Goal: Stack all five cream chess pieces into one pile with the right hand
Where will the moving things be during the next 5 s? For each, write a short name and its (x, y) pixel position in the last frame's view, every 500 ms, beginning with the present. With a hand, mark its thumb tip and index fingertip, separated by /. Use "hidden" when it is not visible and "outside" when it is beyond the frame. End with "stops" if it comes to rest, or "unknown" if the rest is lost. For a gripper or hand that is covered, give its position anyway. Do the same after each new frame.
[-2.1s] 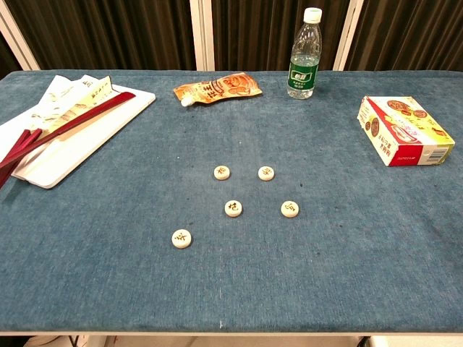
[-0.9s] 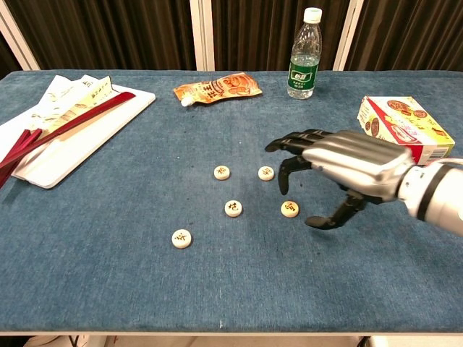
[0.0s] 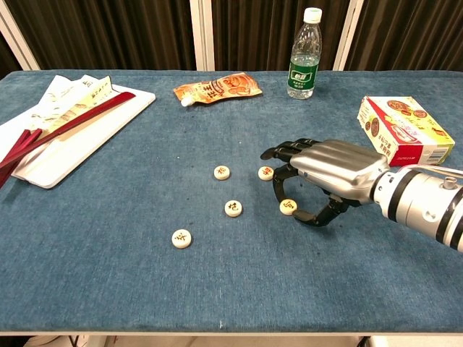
cream chess piece: (288, 207) (260, 158) (237, 164) (221, 167) stops
cream chess piece: (233, 208) (233, 208) (233, 208) (233, 208) (233, 208) (233, 208) (233, 208) (233, 207) (224, 157) (227, 158) (226, 162)
right robot hand: (296, 214)/(281, 200) (267, 163)/(255, 150) (242, 169)/(231, 157) (226, 172)/(216, 160) (226, 174)/(209, 160) (245, 227)/(214, 194) (238, 218)/(218, 197) (239, 215)/(226, 201) (229, 165)/(220, 150) (231, 164)/(222, 150) (225, 168)/(214, 153)

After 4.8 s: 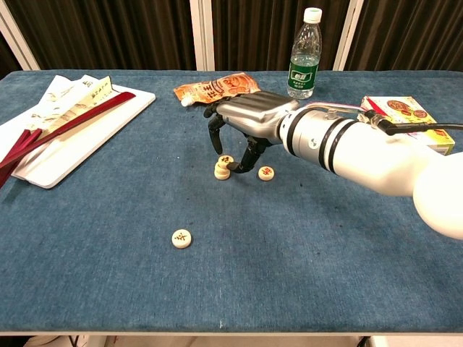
cream chess piece: (182, 239) (182, 239) (182, 239) (181, 238) (181, 238) (185, 184) (218, 153) (224, 154) stops
right robot hand: (230, 166)/(220, 153) (217, 170)/(204, 153) (196, 229)/(170, 205) (192, 248)/(164, 222) (188, 246)/(173, 232) (191, 192)/(179, 177) (222, 160)/(213, 146) (229, 161)/(220, 147) (229, 163)/(218, 150) (264, 167)/(248, 147) (280, 176)/(263, 155)

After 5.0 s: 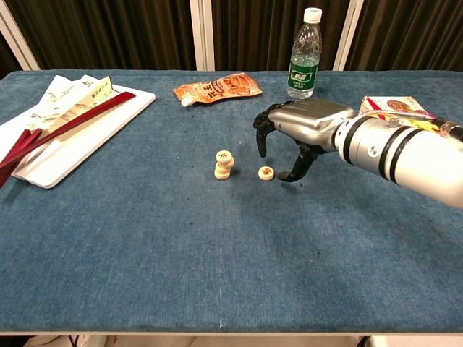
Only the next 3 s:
cream chess piece: (266, 173) (266, 173) (262, 158) (235, 149) (225, 149) (225, 152) (225, 153)
right robot hand: (280, 176)/(263, 155) (272, 183)/(258, 166) (265, 167)/(256, 152) (237, 158)/(229, 144) (227, 157)/(218, 144) (230, 148)/(218, 132) (370, 104)/(353, 28)

